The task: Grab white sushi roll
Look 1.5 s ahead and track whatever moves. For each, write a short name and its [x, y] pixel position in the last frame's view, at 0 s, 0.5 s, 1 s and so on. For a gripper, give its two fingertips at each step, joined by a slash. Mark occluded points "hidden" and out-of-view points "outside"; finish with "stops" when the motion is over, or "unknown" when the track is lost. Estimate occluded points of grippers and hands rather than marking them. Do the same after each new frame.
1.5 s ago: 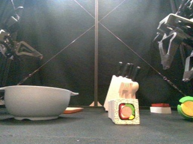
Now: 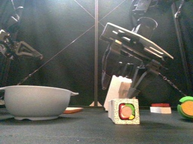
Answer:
robot's right gripper: [101, 83]/[128, 96] [104, 87]/[130, 98] [105, 99]/[132, 108] [103, 103]/[129, 111]

